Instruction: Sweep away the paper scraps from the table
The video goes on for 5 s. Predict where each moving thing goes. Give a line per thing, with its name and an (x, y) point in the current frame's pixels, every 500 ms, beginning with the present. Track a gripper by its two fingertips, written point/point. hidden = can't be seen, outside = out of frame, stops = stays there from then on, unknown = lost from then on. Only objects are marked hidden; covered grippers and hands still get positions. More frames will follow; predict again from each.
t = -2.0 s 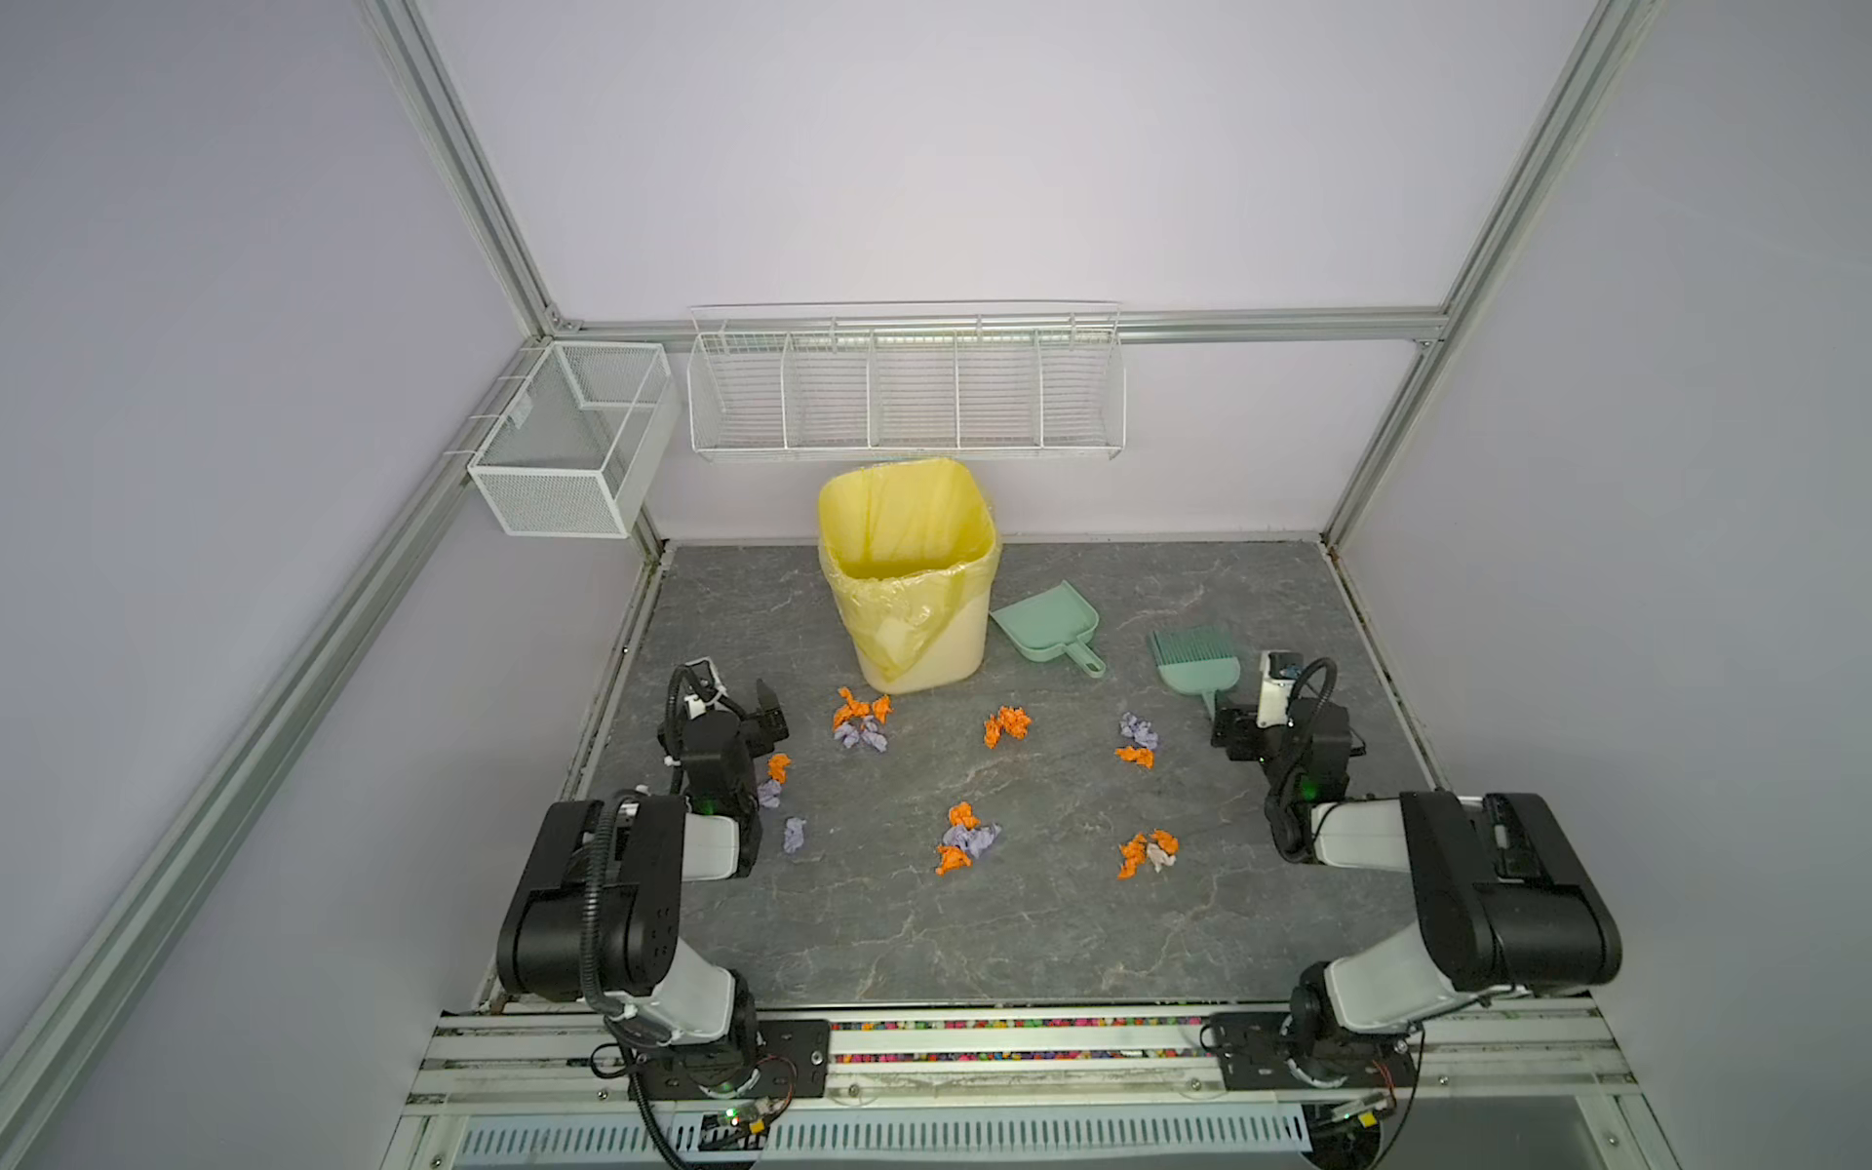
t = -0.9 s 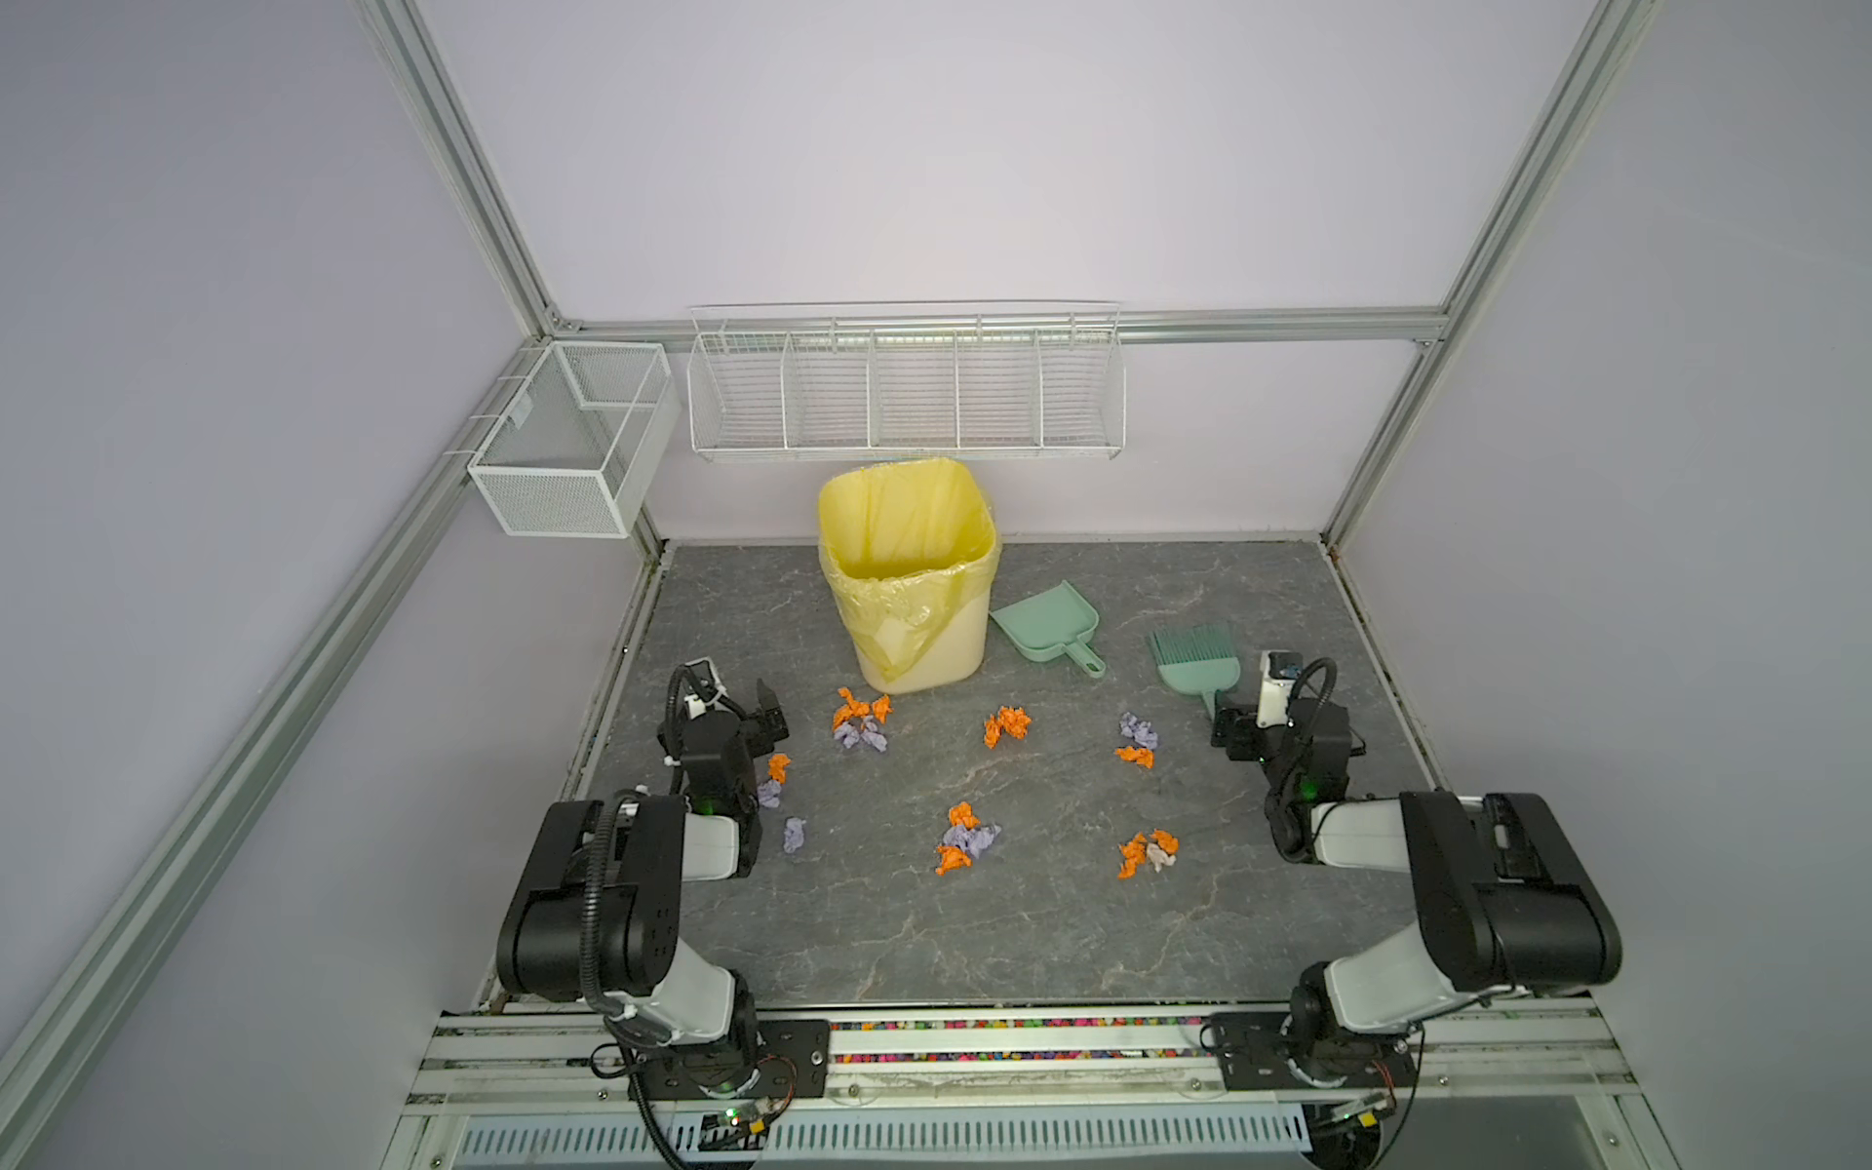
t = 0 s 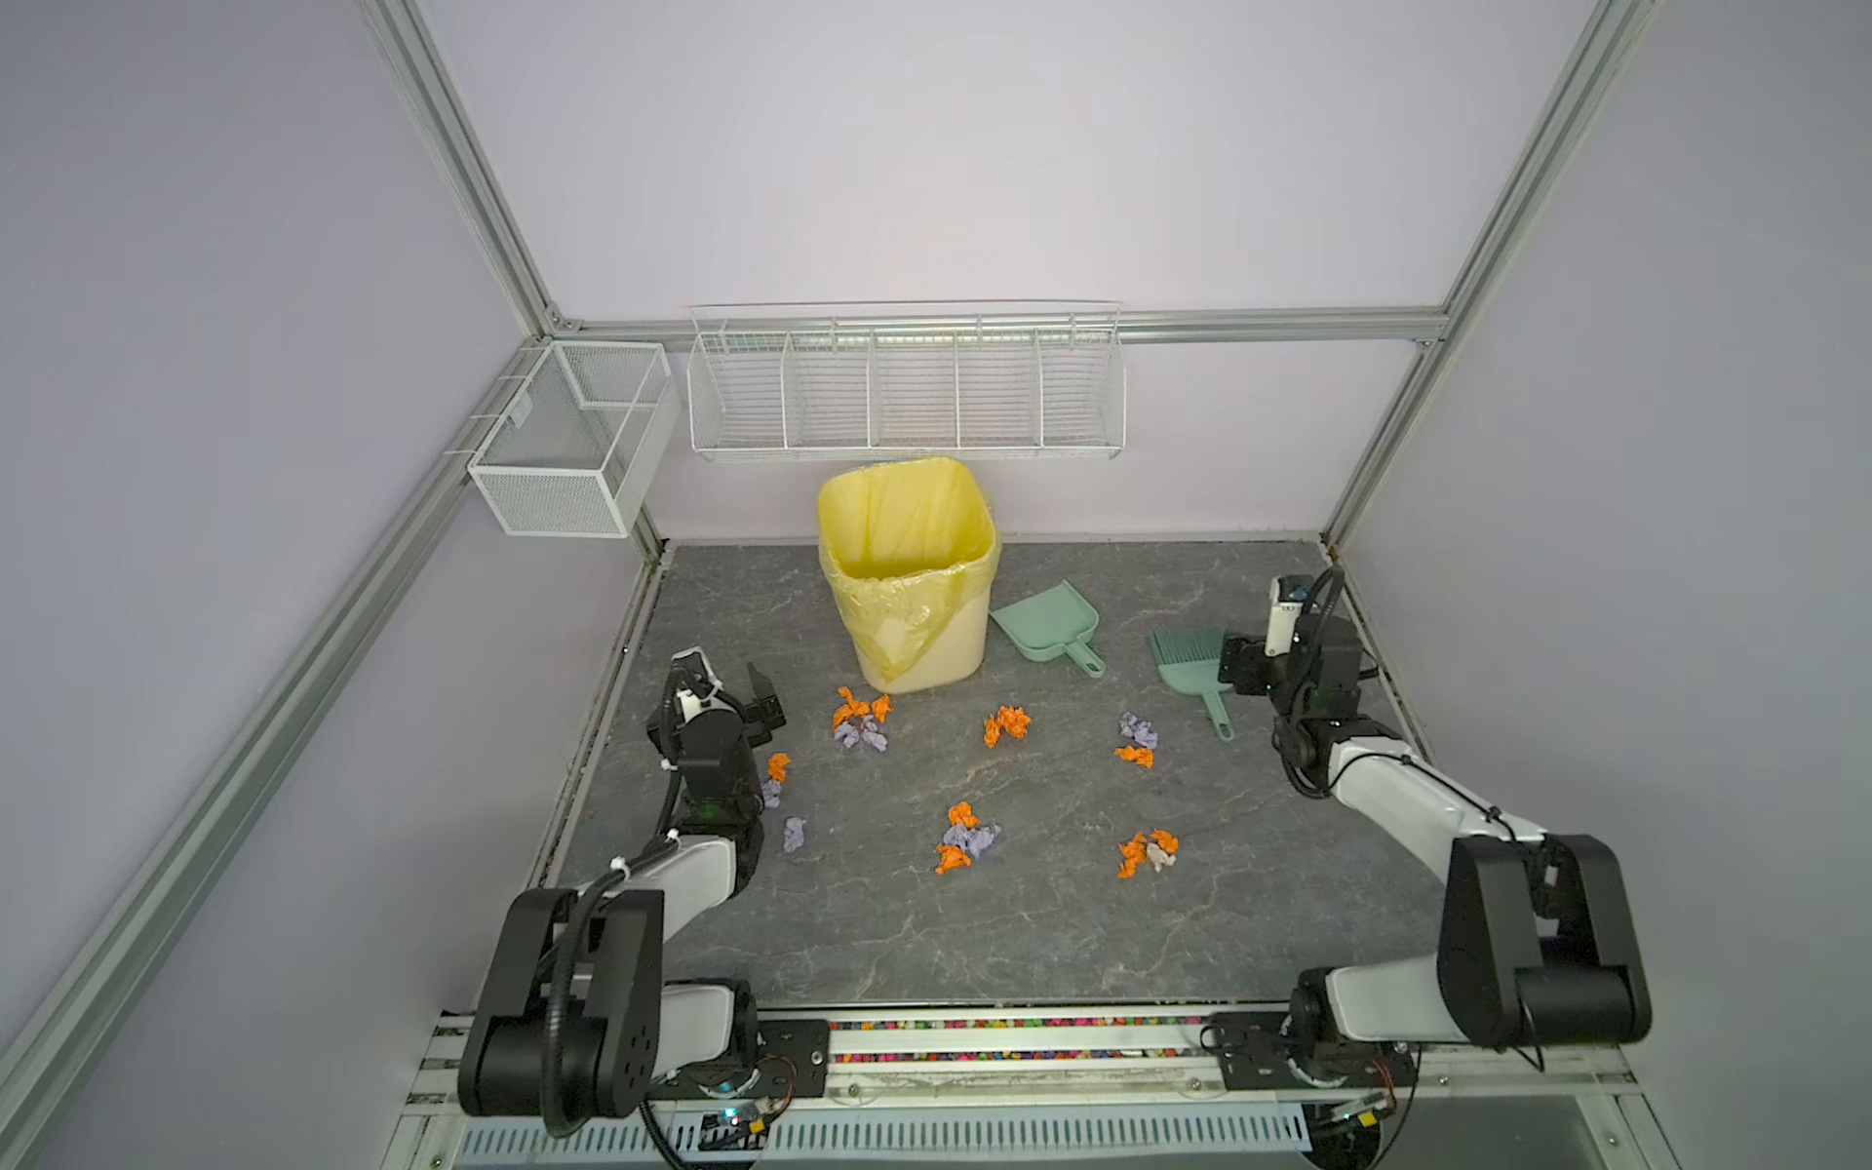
left gripper: (696, 667)/(752, 664) (676, 661)/(728, 652) (770, 695)/(805, 706) (859, 724)/(879, 753) (923, 732)/(936, 771) (954, 734)/(962, 779) (967, 733)/(973, 780) (979, 726)/(985, 776) (992, 721)/(998, 770) (1013, 714)/(1018, 765) (1061, 699)/(1064, 742)
right gripper: (1220, 676)/(1228, 638) (1208, 679)/(1211, 638) (1195, 703)/(1196, 662) (1185, 723)/(1185, 682) (1185, 726)/(1185, 685) (1188, 727)/(1189, 687) (1193, 720)/(1198, 690) (1203, 712)/(1215, 698) stops

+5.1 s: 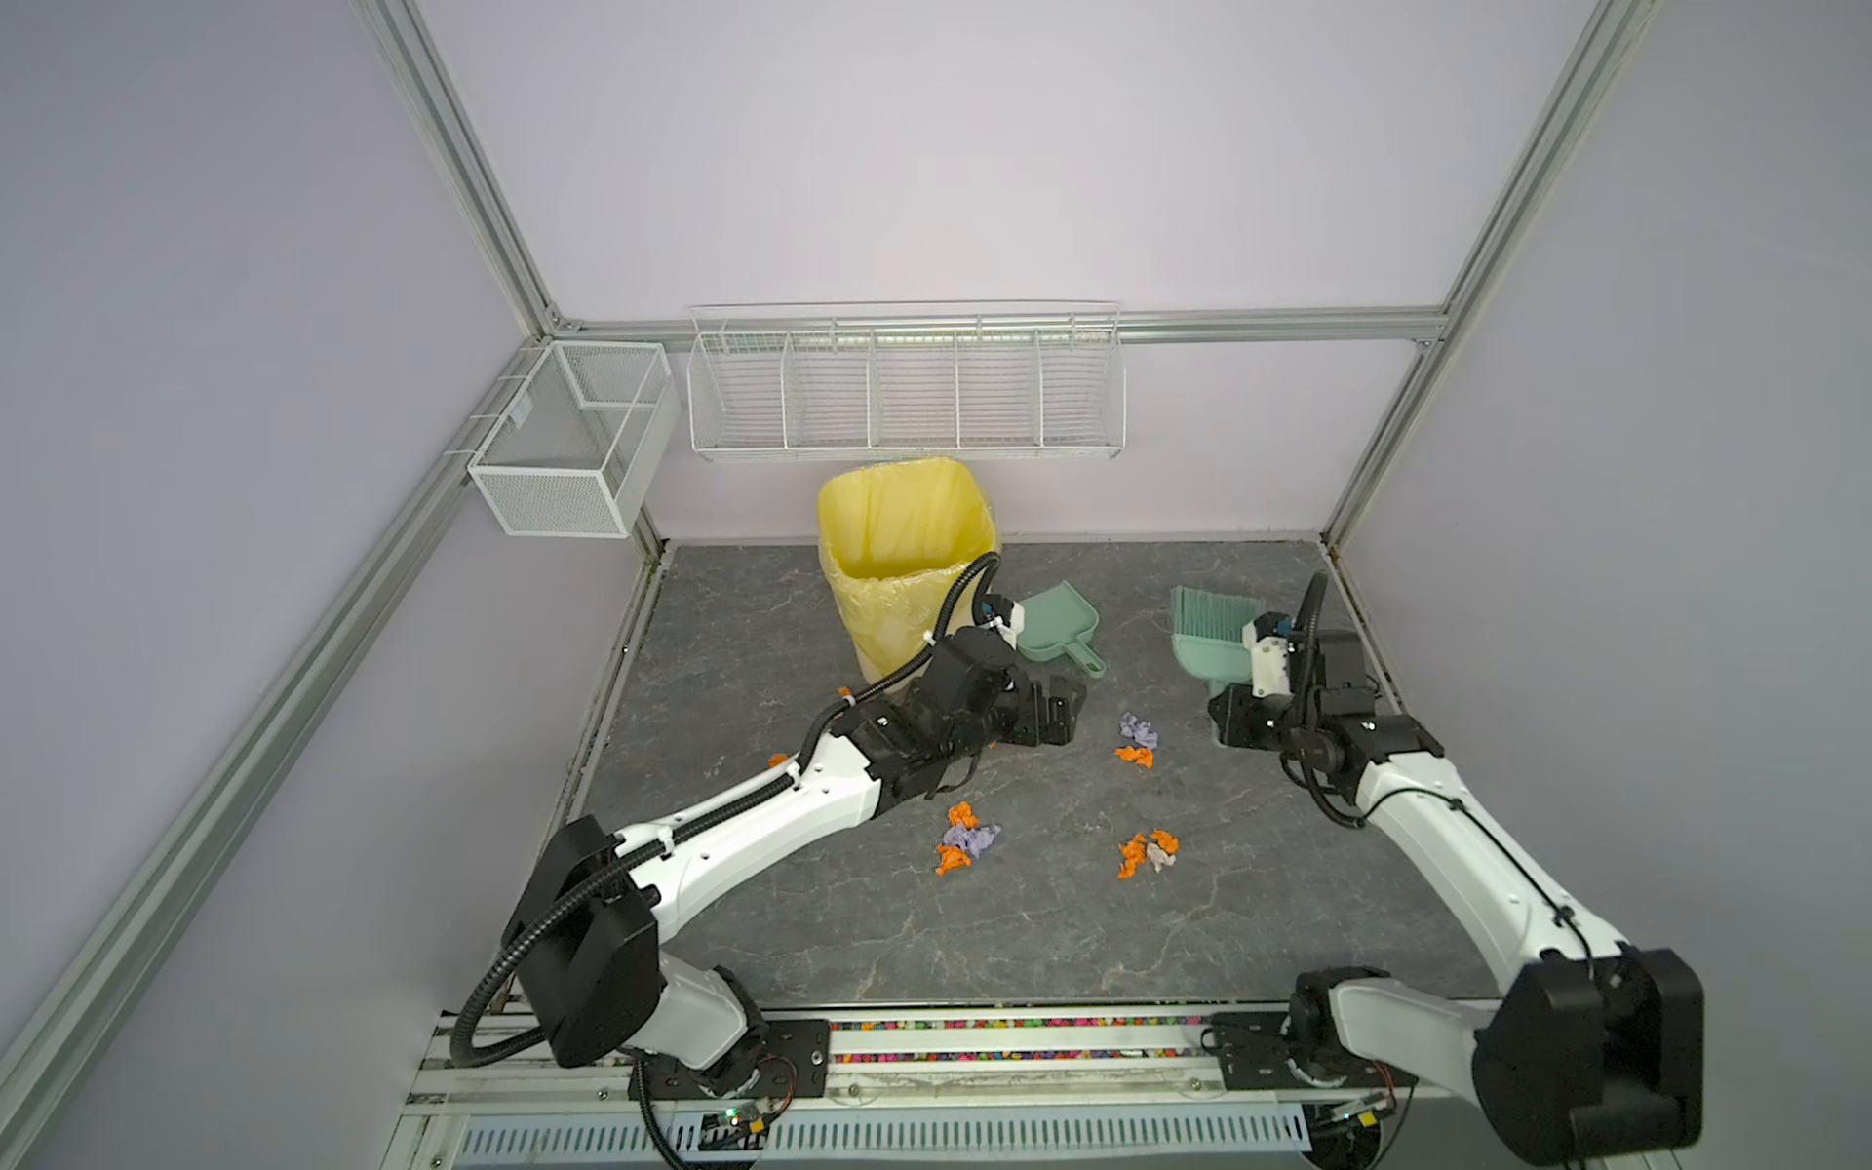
green hand brush: (1217, 643) (1211, 649) (1208, 655) (1208, 661) (1193, 658) (1138, 630) (1109, 582) (1109, 544) stops
left gripper: (1071, 696)/(1073, 737) (1158, 699)/(1158, 740) (1193, 670)/(1190, 714) (1199, 670)/(1196, 693) (1177, 664)/(1175, 676) (1125, 633)/(1125, 645) (1094, 587)/(1095, 598) (1088, 556)/(1091, 565) stops
right gripper: (1211, 708)/(1226, 702) (1202, 720)/(1217, 711) (1199, 728)/(1211, 720) (1196, 737)/(1208, 725) (1189, 738)/(1203, 722) (1172, 727)/(1197, 713) (1161, 703)/(1192, 695) (1161, 670)/(1188, 664) (1152, 635)/(1174, 627) (1143, 614)/(1159, 608) (1141, 611)/(1154, 605)

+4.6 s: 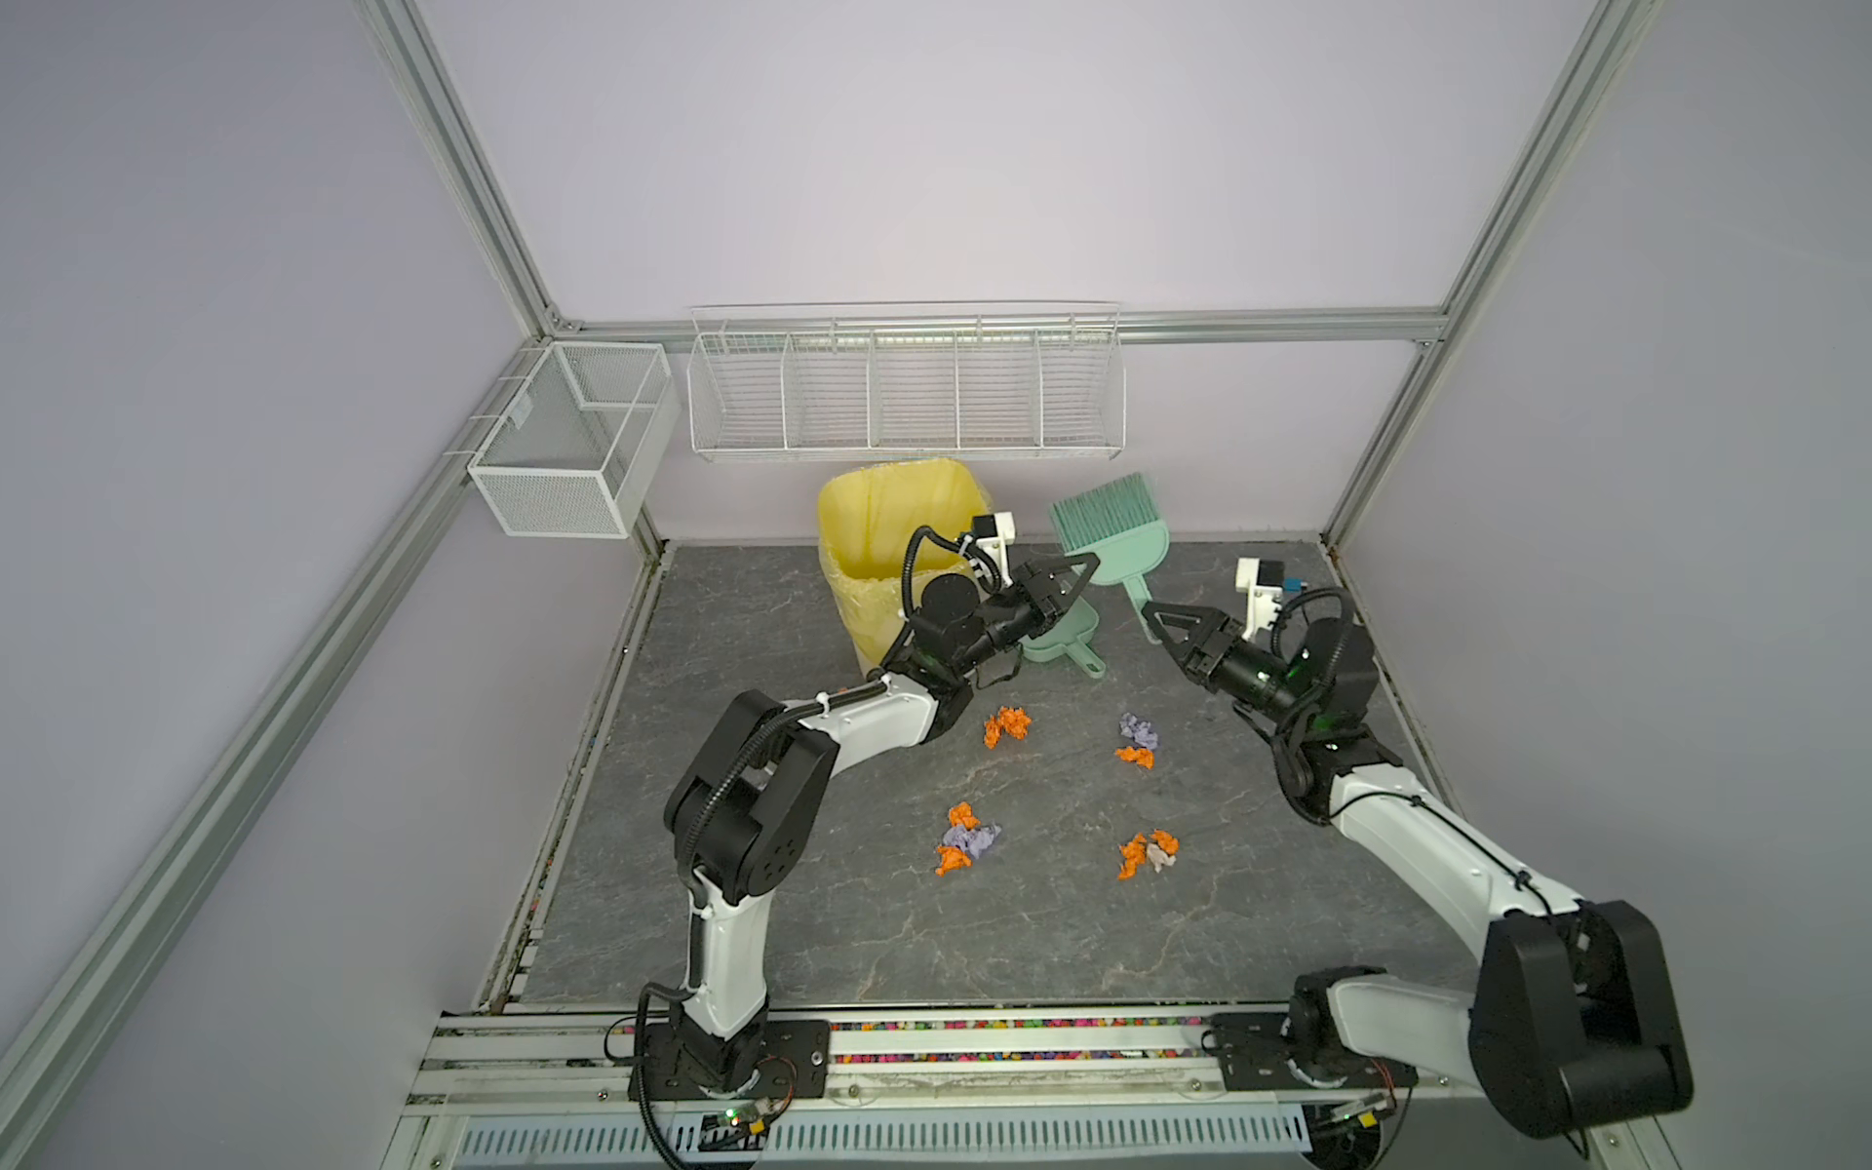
green hand brush: (1117, 538) (1117, 536) (1121, 542) (1129, 559) (1174, 583) (1219, 608) (1247, 627) (1248, 636) stops
left gripper: (1097, 553)/(1100, 562) (1097, 553)/(1100, 562) (1094, 557)/(1099, 567) (1088, 567)/(1097, 579) (1098, 589)/(1108, 613) (1108, 610)/(1119, 647) (1119, 625)/(1131, 665) (1130, 629)/(1143, 661) (1125, 635)/(1142, 660) (1095, 645)/(1118, 666) (1083, 650)/(1109, 669)
right gripper: (1141, 611)/(1155, 605) (1141, 611)/(1154, 605) (1144, 616)/(1156, 610) (1152, 629)/(1164, 623) (1193, 651)/(1205, 644) (1233, 674)/(1245, 666) (1258, 691)/(1270, 682) (1260, 699)/(1271, 690) stops

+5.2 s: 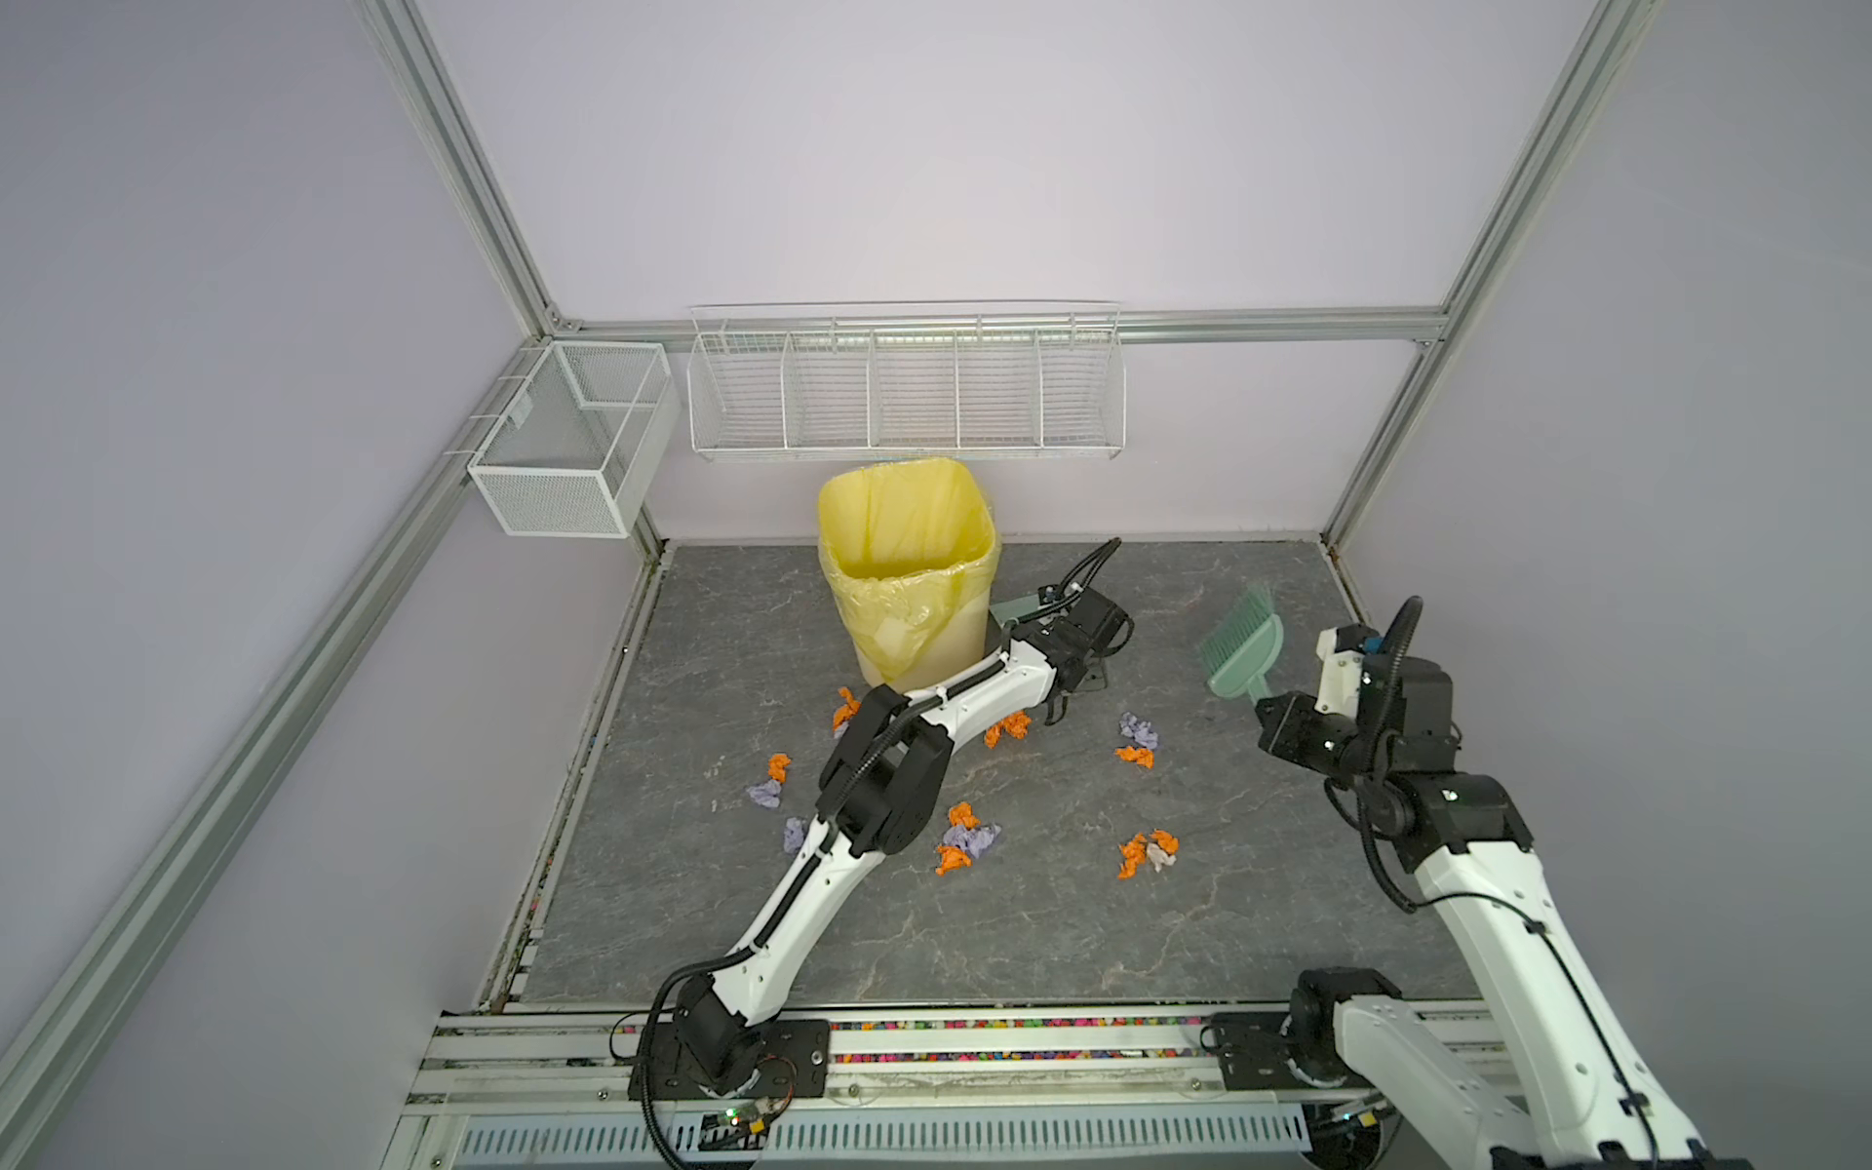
green hand brush: (1240, 646) (1235, 644) (1234, 643) (1234, 643) (1234, 643) (1234, 643) (1234, 643) (1232, 651) (1243, 678) (1263, 715) (1276, 758)
green dustpan: (1047, 626) (1040, 624) (1038, 623) (1038, 623) (1038, 623) (1038, 623) (1038, 623) (1042, 623) (1055, 641) (1072, 670) (1083, 704)
left gripper: (1079, 652)/(1106, 670) (1065, 650)/(1089, 667) (1064, 647)/(1088, 662) (1062, 651)/(1083, 661) (1062, 655)/(1078, 659) (1062, 655)/(1076, 658) (1062, 655)/(1076, 658) (1062, 655)/(1076, 658) (1063, 677)/(1077, 680) (1064, 713)/(1079, 718) (1061, 751)/(1076, 757)
right gripper: (1255, 708)/(1267, 699) (1250, 705)/(1262, 697) (1249, 705)/(1261, 696) (1249, 705)/(1261, 696) (1249, 705)/(1261, 696) (1249, 705)/(1261, 696) (1249, 705)/(1261, 696) (1249, 711)/(1261, 702) (1263, 734)/(1274, 726) (1285, 769)/(1297, 760) (1299, 800)/(1310, 791)

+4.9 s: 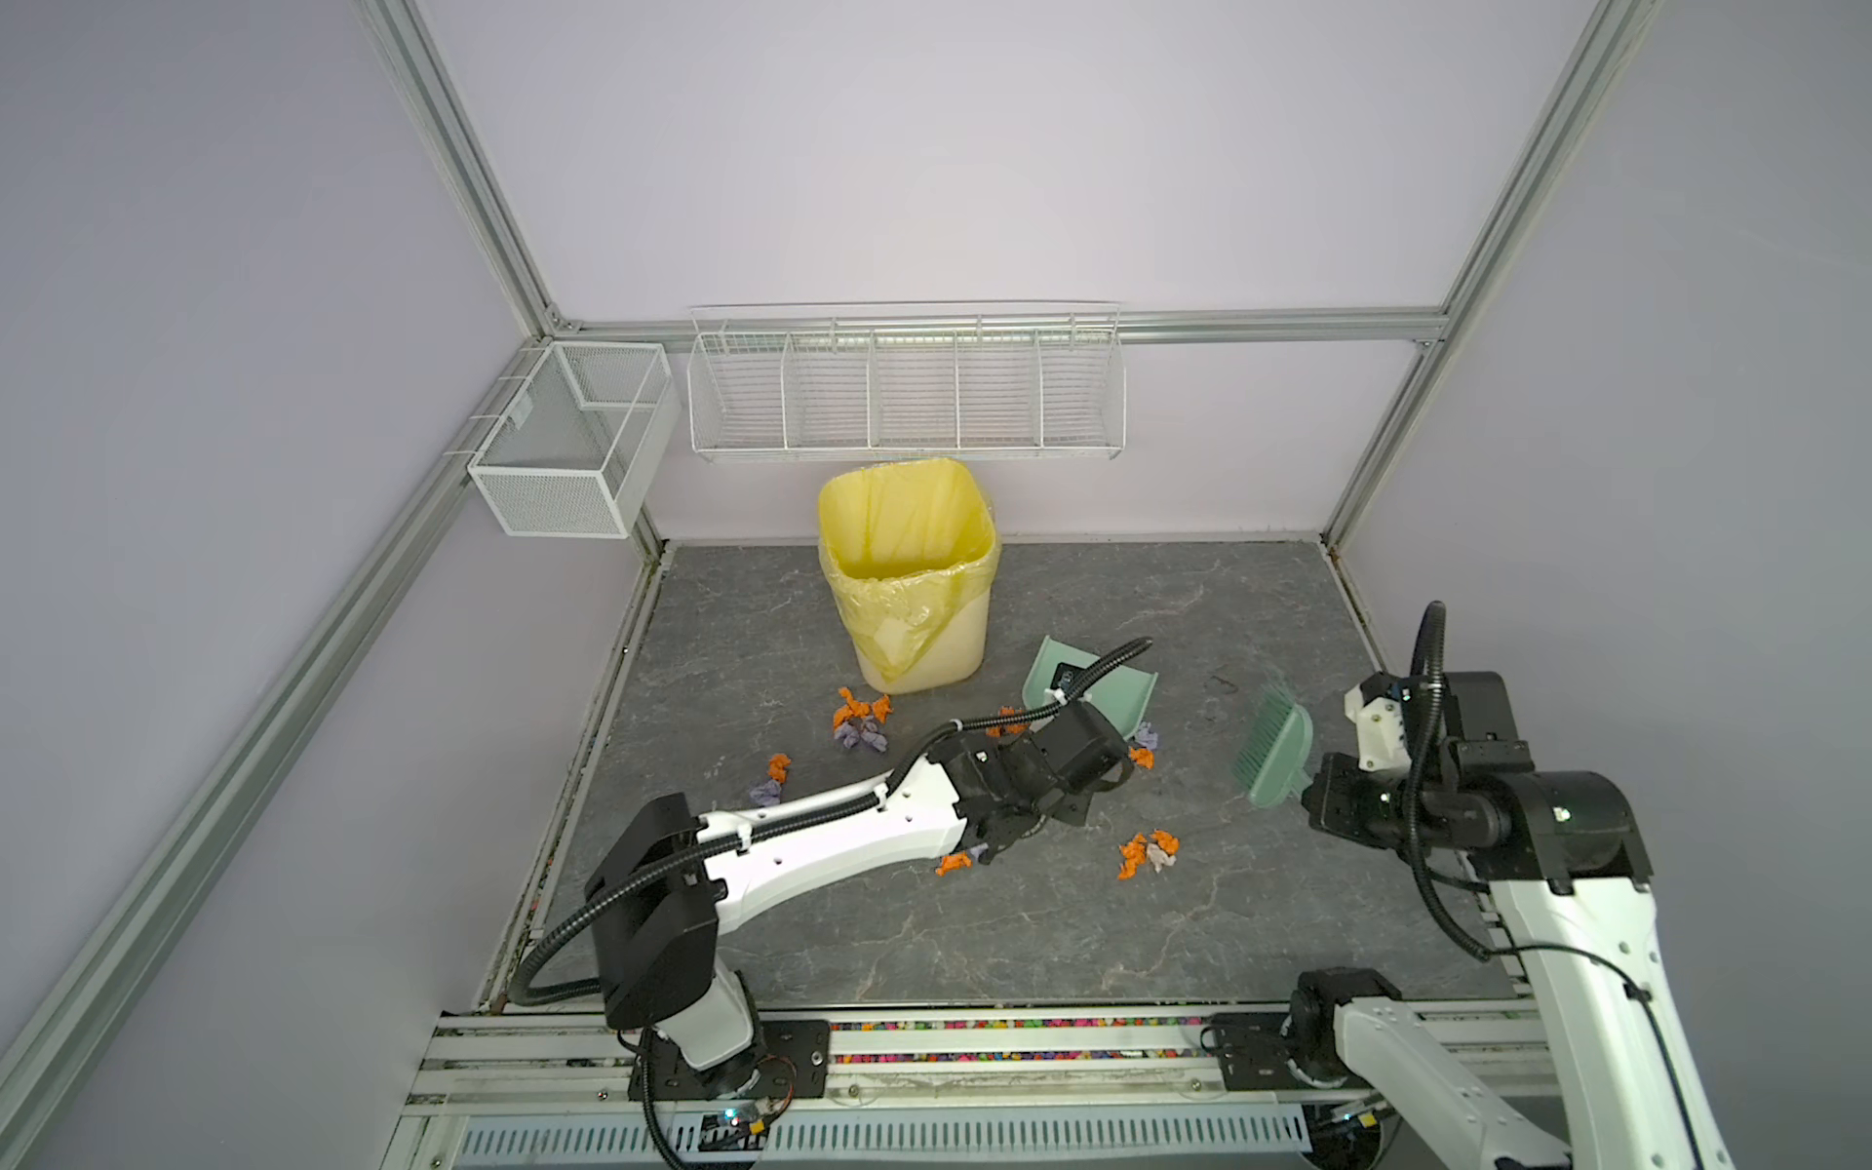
green hand brush: (1278, 752) (1269, 784) (1255, 801) (1243, 804) (1221, 808) (1199, 811) (1170, 816) (1112, 831) (1146, 800) (1174, 770) (1197, 743)
green dustpan: (1085, 696) (1073, 734) (1068, 799) (1056, 854) (1068, 887) (1074, 893) (1080, 896) (1085, 883) (1087, 878) (1093, 873) (1102, 867)
left gripper: (1065, 743)/(1079, 749) (1047, 781)/(1062, 790) (1038, 837)/(1053, 848) (1021, 886)/(1033, 898) (1027, 913)/(1039, 925) (1033, 918)/(1045, 929) (1040, 919)/(1052, 931) (1050, 910)/(1062, 921) (1054, 906)/(1065, 918) stops
right gripper: (1302, 799)/(1313, 790) (1290, 807)/(1299, 796) (1264, 801)/(1272, 790) (1231, 796)/(1246, 790) (1207, 799)/(1222, 793) (1191, 804)/(1206, 798) (1173, 813)/(1186, 806) (1144, 842)/(1150, 831) (1169, 830)/(1177, 818) (1189, 811)/(1198, 799) (1207, 784)/(1216, 773)

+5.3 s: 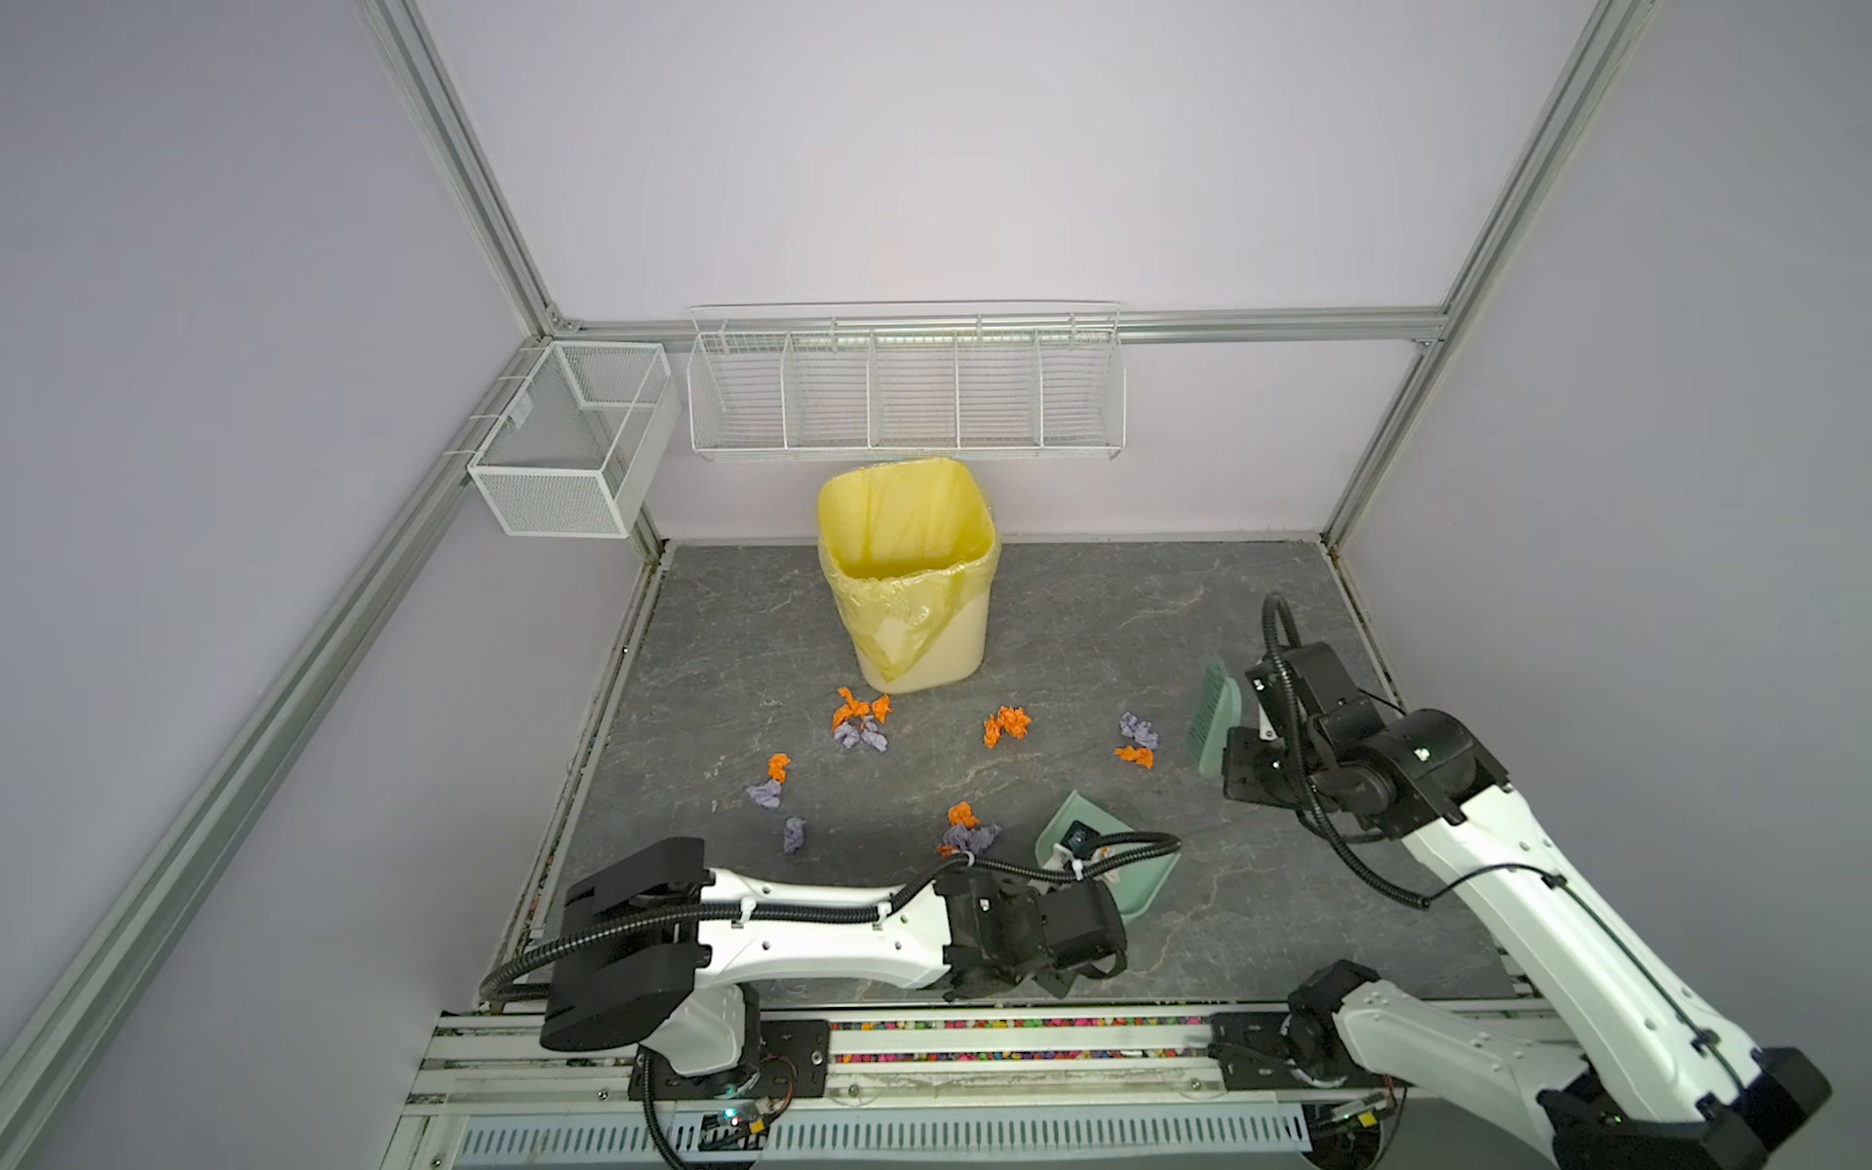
green dustpan: (1106, 860) (1112, 842) (1133, 792) (1126, 730) (1127, 659) (1103, 576) (1050, 525) (992, 494) (959, 500) (924, 500) (916, 509)
orange paper scrap: hidden hidden hidden hidden (1086, 653) (1059, 567) (1011, 528) (956, 512) (930, 524) (898, 529) (892, 532)
orange paper scrap: hidden (1100, 819) (1124, 771) (1114, 718) (1101, 647) (1073, 567) (1022, 522) (965, 500) (936, 509) (901, 518) (895, 521)
pale grey paper scrap: hidden hidden hidden (1131, 729) (1120, 657) (1073, 591) hidden hidden hidden hidden hidden
left gripper: (1071, 895)/(1082, 907) (1076, 883)/(1088, 895) (1101, 835)/(1115, 844) (1091, 770)/(1105, 779) (1083, 699)/(1098, 708) (1053, 614)/(1065, 626) (1014, 569)/(1025, 581) (974, 547)/(983, 559) (951, 550)/(956, 562) (918, 550)/(921, 562) (910, 553)/(913, 565)

